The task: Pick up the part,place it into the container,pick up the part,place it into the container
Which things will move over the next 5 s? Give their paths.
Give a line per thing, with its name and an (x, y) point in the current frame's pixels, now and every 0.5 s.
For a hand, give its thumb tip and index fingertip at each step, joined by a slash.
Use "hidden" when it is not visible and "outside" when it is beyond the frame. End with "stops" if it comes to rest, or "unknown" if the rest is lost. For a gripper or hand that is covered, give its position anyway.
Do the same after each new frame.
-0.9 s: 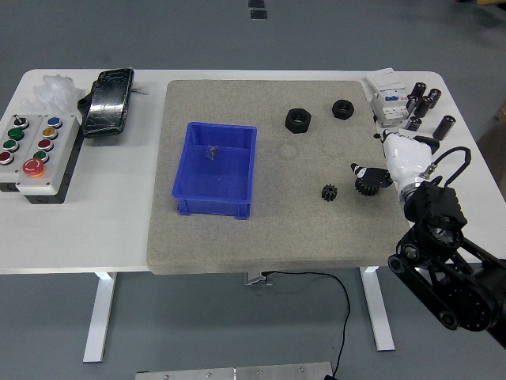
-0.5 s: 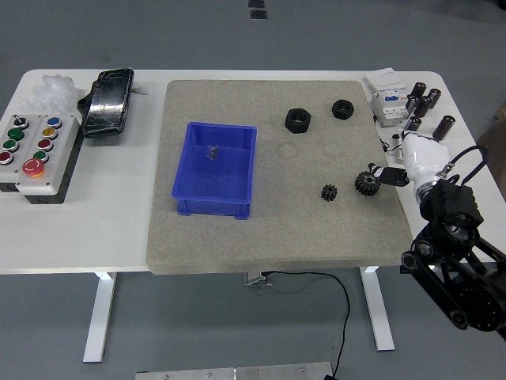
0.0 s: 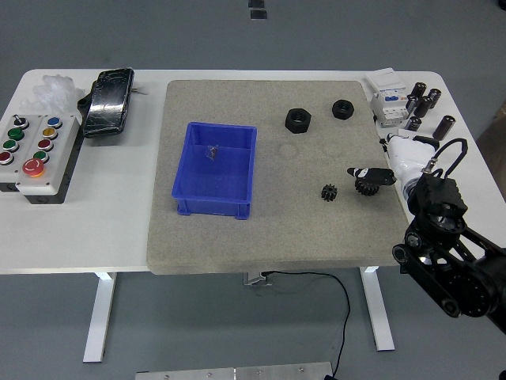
large black gear: (367, 184) (367, 184) (367, 182) (333, 150) (241, 128) (220, 158) (221, 161) (225, 185) (237, 195) stops
white and black robot hand: (348, 170)/(380, 141) (343, 187)/(374, 162) (355, 190)/(375, 171) (326, 161)/(339, 138) (239, 143)/(241, 112) (219, 173)/(219, 143) (218, 176)/(220, 145) (203, 171)/(223, 121) (301, 173)/(325, 131) (315, 201)/(336, 170) (329, 195)/(337, 178)

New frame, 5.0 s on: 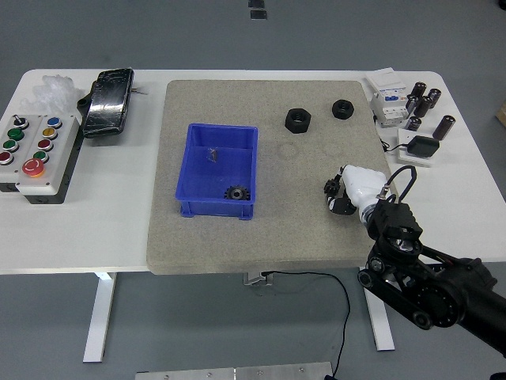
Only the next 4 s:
small black gear: (332, 188) (302, 161) (210, 150) (221, 158) (200, 165) stops
white and black robot hand: (329, 195)/(337, 178) (300, 169)/(306, 152) (212, 158)/(213, 140) (221, 166)/(224, 148) (229, 151)/(243, 117) (315, 102)/(338, 78) (418, 81)/(440, 67) (500, 90)/(504, 74) (504, 104)/(504, 87)

